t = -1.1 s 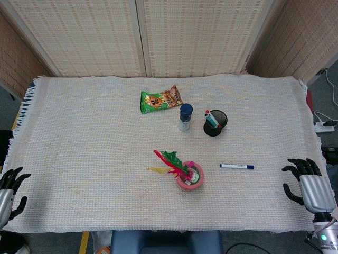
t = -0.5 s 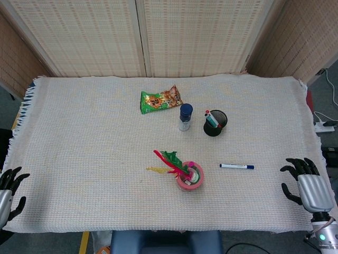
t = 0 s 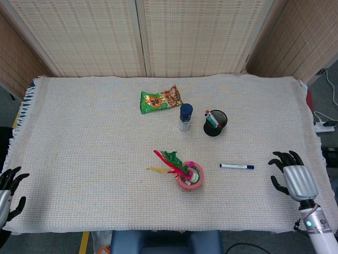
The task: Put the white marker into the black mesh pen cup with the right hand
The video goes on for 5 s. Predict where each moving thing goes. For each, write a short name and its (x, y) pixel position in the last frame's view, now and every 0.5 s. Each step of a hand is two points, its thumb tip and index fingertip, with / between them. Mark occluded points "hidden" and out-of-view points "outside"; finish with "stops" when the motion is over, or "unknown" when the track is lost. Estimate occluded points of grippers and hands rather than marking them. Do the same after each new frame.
white marker with blue cap: (237, 166) (237, 166) (237, 166) (237, 166) (237, 166) (237, 166) (237, 166) (235, 165) (231, 163) (212, 149) (225, 123)
right robot hand: (273, 176)/(268, 164) (222, 168)/(215, 159) (226, 166)/(220, 157) (231, 166)/(226, 157) (229, 168)/(225, 159) (228, 168)/(224, 161) (227, 168)/(224, 163) (225, 167)/(222, 163) (222, 166)/(220, 161) (219, 148)/(218, 142) (232, 124)/(230, 118)

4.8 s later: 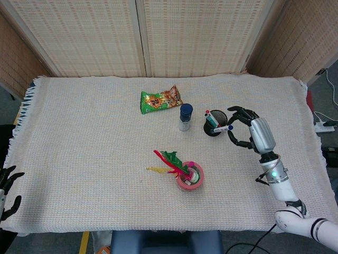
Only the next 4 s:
white marker with blue cap: (222, 129) (229, 114) (220, 114) (220, 118) (218, 120) (216, 121) stops
right robot hand: (229, 131)/(228, 125) (236, 114)/(234, 108) (225, 113)/(224, 107) (224, 117)/(222, 112) (221, 121)/(219, 114) (220, 124)/(217, 111) (221, 124)/(214, 99) (265, 139)/(264, 126) (293, 174)/(293, 164)

